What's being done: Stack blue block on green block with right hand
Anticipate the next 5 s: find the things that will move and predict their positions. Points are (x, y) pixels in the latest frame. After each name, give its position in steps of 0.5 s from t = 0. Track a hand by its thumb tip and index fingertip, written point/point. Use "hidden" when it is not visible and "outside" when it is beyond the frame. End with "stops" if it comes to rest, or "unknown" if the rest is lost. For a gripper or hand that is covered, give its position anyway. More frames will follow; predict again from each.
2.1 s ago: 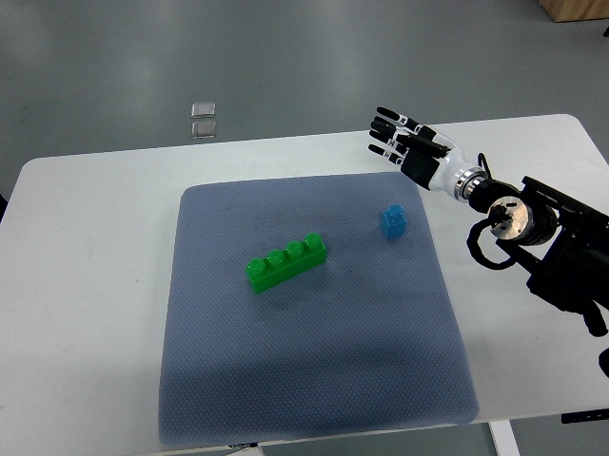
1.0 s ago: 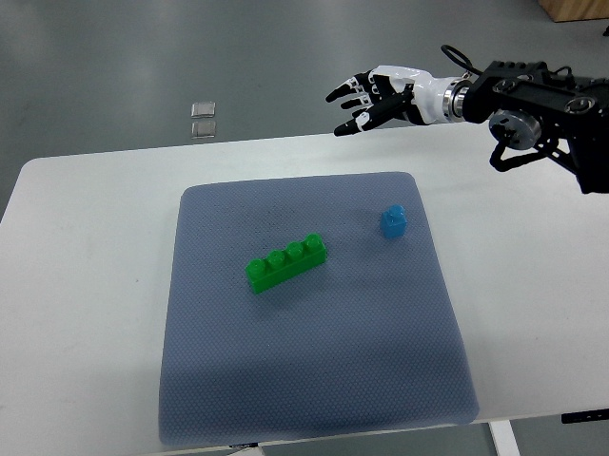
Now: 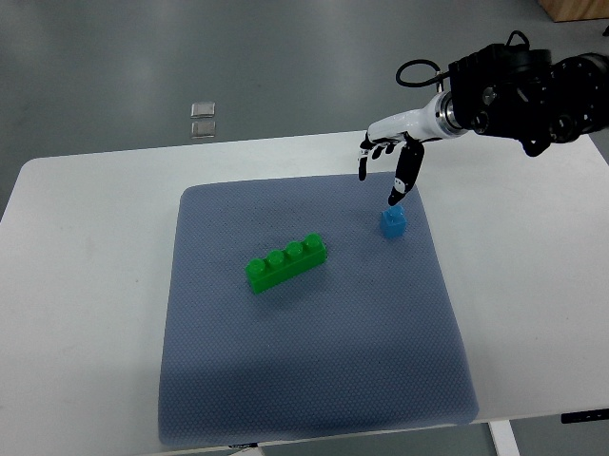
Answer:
small blue block: (393, 221) (393, 221) (393, 221) (393, 221) (394, 224) (395, 224) (386, 210) (346, 192) (324, 191) (303, 190) (287, 207)
black and white robot hand: (391, 203)/(362, 180) (386, 225)/(360, 200) (391, 230)/(368, 210) (394, 233)/(375, 218) (396, 231)/(378, 219) (394, 228)/(379, 220) (387, 214)/(373, 205) (347, 196)/(332, 187) (325, 195)/(310, 187) (304, 195)/(287, 187) (289, 213)/(272, 204)

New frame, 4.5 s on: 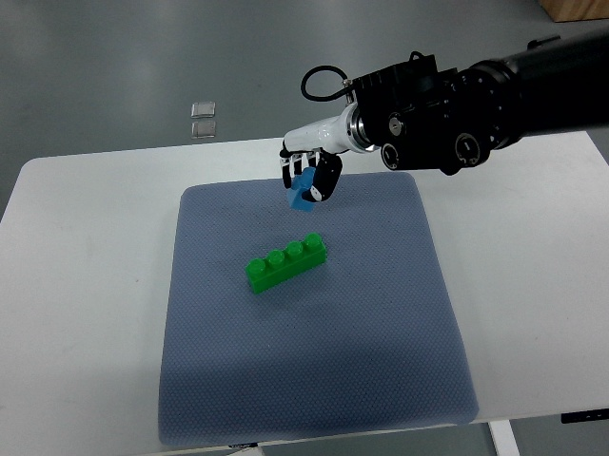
small blue block: (303, 190) (287, 207) (276, 222) (282, 224) (291, 229) (299, 232) (301, 234) (302, 237) (302, 237) (298, 233) (298, 238)
black and white robot hand: (304, 195)/(287, 187) (289, 213)/(272, 205) (278, 228)/(260, 219) (283, 230)/(265, 222) (293, 235)/(276, 227) (300, 239)/(283, 230) (302, 241)/(285, 233) (303, 243)/(286, 236) (303, 244)/(286, 235) (299, 242)/(282, 232) (299, 249)/(281, 239)

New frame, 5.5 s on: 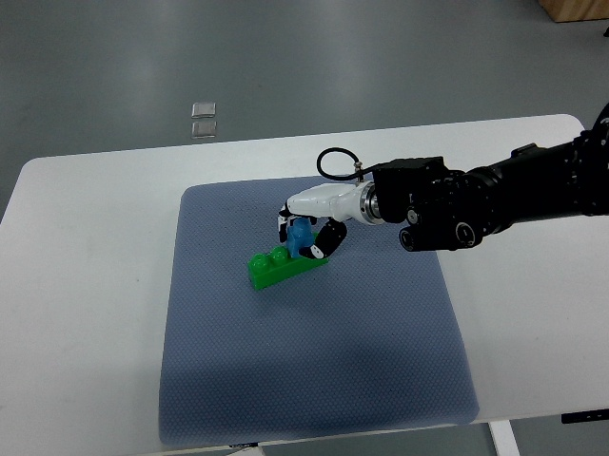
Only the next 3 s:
black and white robot hand: (301, 252)/(283, 240) (303, 256)/(284, 244) (305, 260)/(281, 243) (291, 260)/(262, 235) (227, 237)/(192, 206) (266, 71)/(268, 32) (380, 104)/(366, 74)

